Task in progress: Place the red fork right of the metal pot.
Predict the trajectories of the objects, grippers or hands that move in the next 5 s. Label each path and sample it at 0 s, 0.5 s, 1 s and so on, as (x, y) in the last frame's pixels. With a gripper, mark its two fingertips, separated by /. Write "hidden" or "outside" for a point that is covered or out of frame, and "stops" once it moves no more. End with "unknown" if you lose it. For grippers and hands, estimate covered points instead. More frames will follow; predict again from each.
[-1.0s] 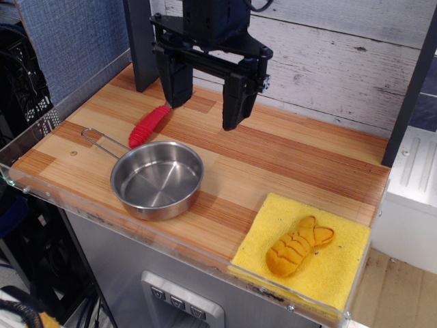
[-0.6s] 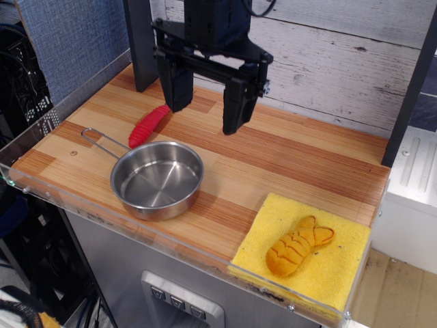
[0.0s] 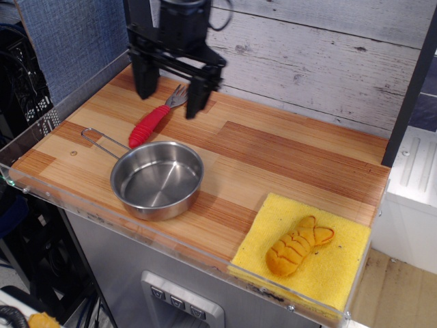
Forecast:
red-handled fork: (160, 117) (160, 117) (160, 117) (160, 117) (160, 117) (160, 117) (163, 118) (171, 109) (184, 93) (282, 106) (317, 152)
black robot gripper: (144, 98)/(191, 118) (117, 99)/(162, 115) (121, 103)/(163, 116) (125, 107)/(165, 117) (133, 114)/(170, 125) (142, 120)/(175, 132) (151, 121)/(173, 130) (162, 110)/(182, 117) (173, 92)/(198, 99) (270, 106)/(297, 113) (305, 152)/(331, 161)

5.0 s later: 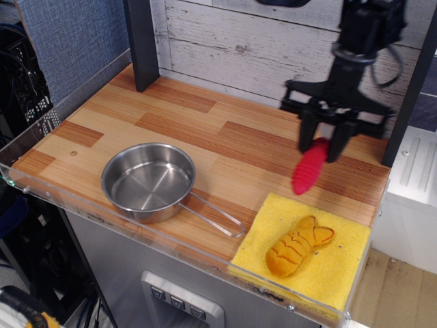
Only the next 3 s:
red-handled fork: (317, 152) (276, 155) (282, 166) (285, 171) stops
black robot gripper: (305, 152)/(331, 161) (263, 156)/(288, 163) (269, 166)/(294, 174) (263, 159)/(296, 168) (249, 139)/(296, 153) (236, 123)/(295, 140) (232, 120)/(288, 139)

